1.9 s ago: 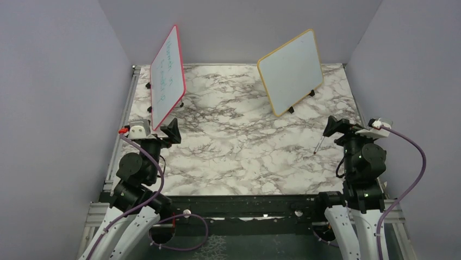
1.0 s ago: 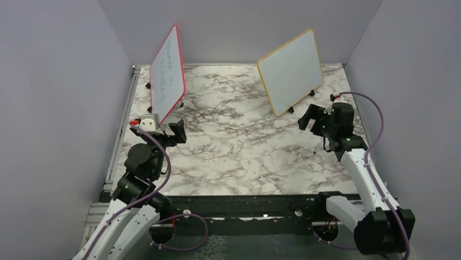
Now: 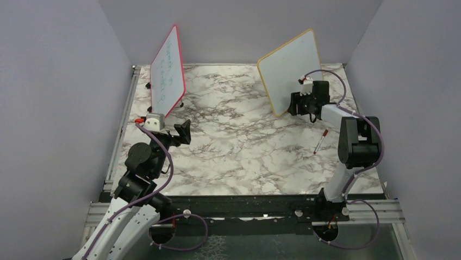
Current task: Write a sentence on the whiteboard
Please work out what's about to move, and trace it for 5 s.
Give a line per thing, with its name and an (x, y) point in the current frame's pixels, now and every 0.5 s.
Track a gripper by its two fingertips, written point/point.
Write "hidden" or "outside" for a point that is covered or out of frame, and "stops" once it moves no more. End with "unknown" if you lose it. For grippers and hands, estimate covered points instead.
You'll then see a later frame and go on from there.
yellow-framed whiteboard: (291, 73) (291, 73) (291, 75) (279, 86) (260, 102) (244, 112) (245, 116) (249, 116) stops
robot's right gripper: (288, 110)/(298, 108) (288, 109)/(293, 108) (286, 110)/(288, 110) (271, 124)/(272, 123) (252, 143)/(253, 142) (238, 152)/(239, 151) (245, 157)/(247, 156) (242, 154)/(245, 154) (242, 153)/(253, 150) (260, 139)/(282, 139) (303, 129)/(324, 136)

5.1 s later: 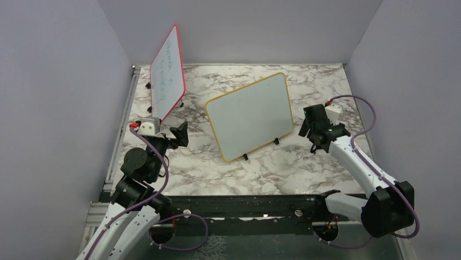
white marker pen: (321, 141) (321, 141) (321, 141) (318, 138) (304, 127) (278, 125) (254, 134) (243, 136) (240, 138) (236, 139) (231, 137)
red marker cap: hidden hidden hidden hidden (306, 115) (273, 112) (245, 123) (233, 127) (230, 130) (224, 131) (217, 131)
robot's left gripper: (163, 118)/(187, 121) (164, 118)/(188, 121) (170, 119)/(193, 122) (178, 120)/(200, 124) (187, 121)/(208, 127) (196, 121)/(214, 134) (209, 120)/(225, 133) (221, 125)/(232, 131) (230, 126)/(234, 128) (231, 127)/(231, 127) (218, 125)/(219, 125)
robot's right gripper: (309, 132)/(329, 140) (317, 141)/(328, 147) (317, 144)/(321, 147) (316, 141)/(317, 142) (302, 131)/(303, 131) (278, 131)/(279, 130) (257, 140)/(258, 139) (245, 143)/(246, 142) (242, 144)/(242, 143) (240, 144)/(240, 143) (239, 142)/(243, 136)

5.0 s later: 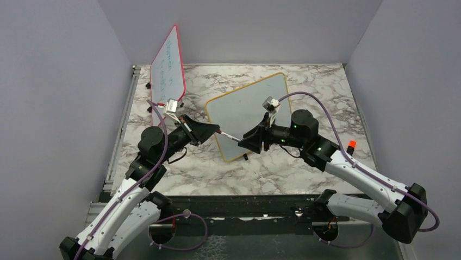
white marker pen: (231, 137) (230, 132) (229, 130) (229, 130) (229, 130) (229, 130) (230, 132) (235, 143) (246, 136) (253, 135) (260, 135)
red marker cap: (217, 131) (213, 128) (212, 126) (212, 127) (212, 127) (213, 127) (213, 128) (201, 124) (192, 129) (191, 138) (190, 146)
robot's left gripper: (218, 125)/(219, 125) (213, 122)/(214, 122) (213, 121)/(213, 121) (213, 122)/(213, 121) (213, 121)/(213, 121) (213, 121)/(213, 121) (213, 122)/(213, 121) (200, 119)/(200, 118) (191, 124)/(192, 124) (195, 139)/(196, 138) (189, 143)/(190, 142)
robot's right gripper: (239, 142)/(243, 136) (236, 135)/(240, 128) (232, 133)/(234, 129) (231, 132)/(232, 129) (230, 132)/(231, 130) (231, 131)/(231, 131) (232, 133)/(232, 132) (241, 143)/(241, 142) (251, 138)/(252, 136) (264, 137)/(265, 136) (267, 137)/(268, 136)

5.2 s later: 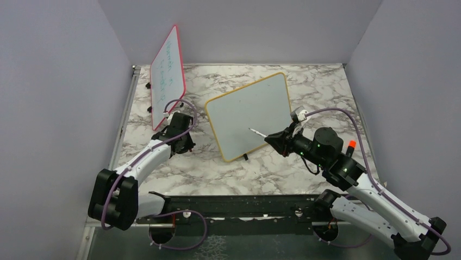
white marker pen: (262, 135) (260, 135) (259, 133) (260, 126) (261, 117) (259, 113) (253, 118) (249, 121) (244, 123) (239, 128) (235, 130)
red marker cap: (189, 149) (186, 155) (181, 159) stops
robot's left gripper: (189, 145)/(190, 144) (186, 150)/(192, 147) (177, 135)/(197, 129) (172, 117)/(193, 114) (194, 103)/(212, 106) (201, 97)/(215, 101) (212, 102)/(217, 104) (217, 104)/(218, 104) (217, 110)/(217, 110) stops
robot's right gripper: (266, 137)/(267, 136) (264, 137)/(266, 136) (263, 135)/(264, 134) (263, 128)/(265, 127) (264, 117)/(266, 116) (262, 114)/(263, 113) (255, 119)/(256, 118) (251, 122)/(252, 121) (247, 122)/(249, 121) (240, 130)/(242, 128) (237, 131)/(238, 129)

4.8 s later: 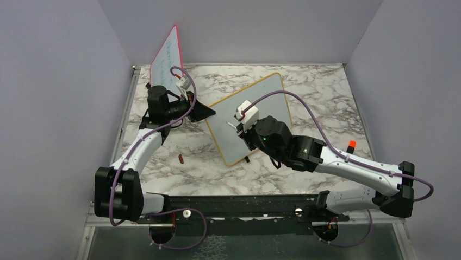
robot's right gripper: (238, 130)/(240, 128) (233, 133)/(235, 131) (226, 131)/(228, 129) (221, 129)/(223, 128) (220, 129)/(222, 127) (219, 129)/(220, 127) (218, 128)/(220, 127) (221, 126)/(223, 125) (222, 125)/(224, 124) (219, 128)/(221, 126) (219, 128)/(220, 127)

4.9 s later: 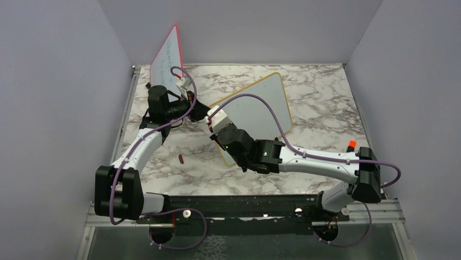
robot's right gripper: (219, 128)/(220, 127) (220, 127)/(221, 126) (222, 125)/(224, 124) (223, 125)/(225, 123) (221, 127)/(222, 125) (220, 127)/(222, 126) (219, 127)/(221, 125) (221, 130)/(223, 129) (224, 135)/(225, 134) stops

